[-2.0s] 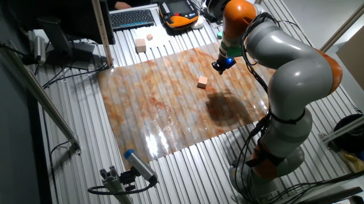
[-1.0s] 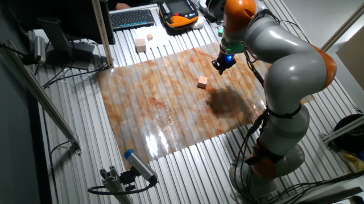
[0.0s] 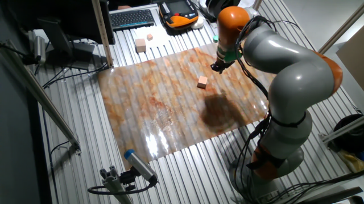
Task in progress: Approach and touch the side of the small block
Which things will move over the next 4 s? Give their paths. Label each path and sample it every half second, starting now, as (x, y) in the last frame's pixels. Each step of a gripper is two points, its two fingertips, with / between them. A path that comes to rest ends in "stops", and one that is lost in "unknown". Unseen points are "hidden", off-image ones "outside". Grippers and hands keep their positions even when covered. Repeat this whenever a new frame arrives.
black robot gripper: (220, 74)/(221, 73) (218, 73)/(220, 73) (217, 76)/(219, 76) (214, 80)/(216, 80) (211, 82)/(212, 81) (209, 83)/(210, 82) (206, 83)/(207, 83) (205, 83)/(206, 83) (210, 79)/(211, 79)

